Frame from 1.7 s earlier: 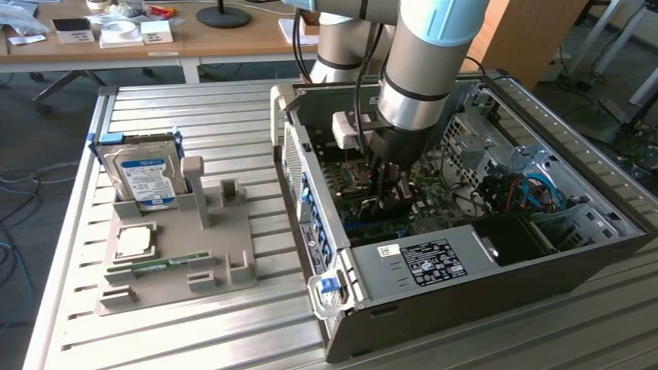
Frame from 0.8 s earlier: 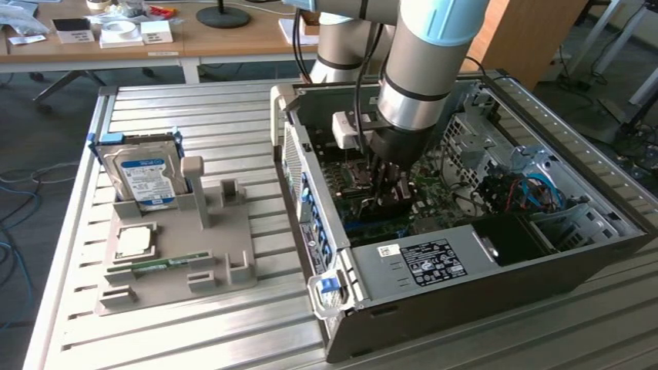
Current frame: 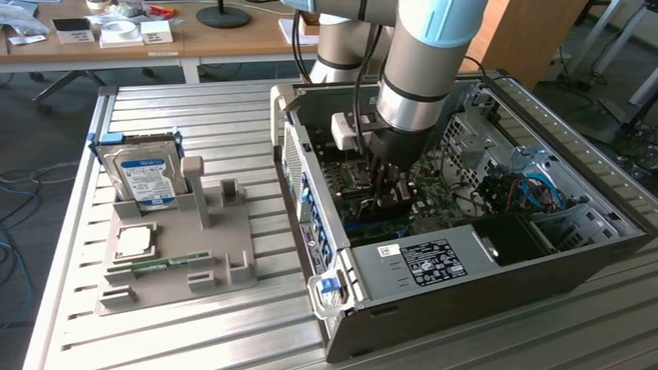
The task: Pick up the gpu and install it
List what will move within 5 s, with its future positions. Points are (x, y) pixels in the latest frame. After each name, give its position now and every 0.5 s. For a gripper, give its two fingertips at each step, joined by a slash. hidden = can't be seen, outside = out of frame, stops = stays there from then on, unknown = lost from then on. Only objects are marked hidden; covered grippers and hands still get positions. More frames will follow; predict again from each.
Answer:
robot gripper: (378, 203)/(377, 197) (377, 204)/(376, 198) (376, 205)/(375, 199) (376, 205)/(374, 198) (378, 205)/(375, 195) (380, 205)/(375, 192) (381, 205)/(375, 189) (383, 203)/(376, 185) (385, 200)/(376, 181) stops

